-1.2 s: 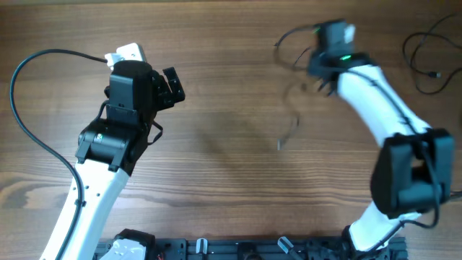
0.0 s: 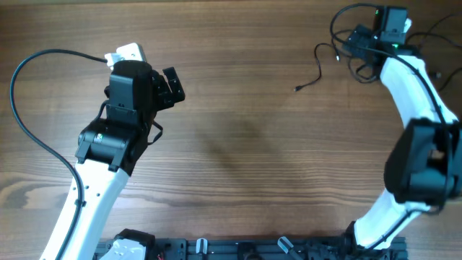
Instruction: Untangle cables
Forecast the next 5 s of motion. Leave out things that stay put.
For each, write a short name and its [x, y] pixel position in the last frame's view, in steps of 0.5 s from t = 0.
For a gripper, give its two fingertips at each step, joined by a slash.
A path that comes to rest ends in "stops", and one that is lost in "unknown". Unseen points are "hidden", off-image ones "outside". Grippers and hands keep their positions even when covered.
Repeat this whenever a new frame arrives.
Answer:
robot's left gripper: [133, 83]/[172, 72] [133, 83]/[173, 73] [133, 83]/[173, 73] [145, 99]/[181, 92] [120, 120]/[154, 116] [120, 145]/[151, 135] [117, 142]/[149, 134] stops
robot's right gripper: [358, 37]/[387, 56] [393, 37]/[433, 60] [391, 38]/[431, 60] [391, 38]/[431, 61] [391, 38]/[431, 61] [391, 38]/[431, 61] [391, 38]/[431, 61] [391, 38]/[431, 61] [400, 36]/[440, 58] [355, 107]/[389, 111] [331, 128]/[367, 128]

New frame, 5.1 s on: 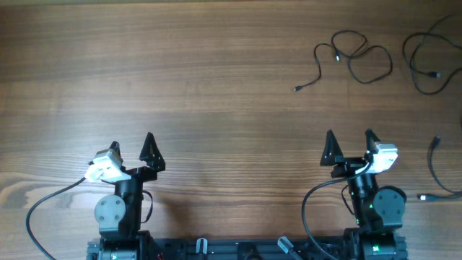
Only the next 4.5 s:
robot's right gripper: [330, 130]/[367, 130] [331, 133]/[369, 131] [330, 133]/[368, 131] [330, 133]/[368, 131] [329, 133]/[368, 131] [321, 138]/[362, 128] [326, 135]/[367, 129] stops

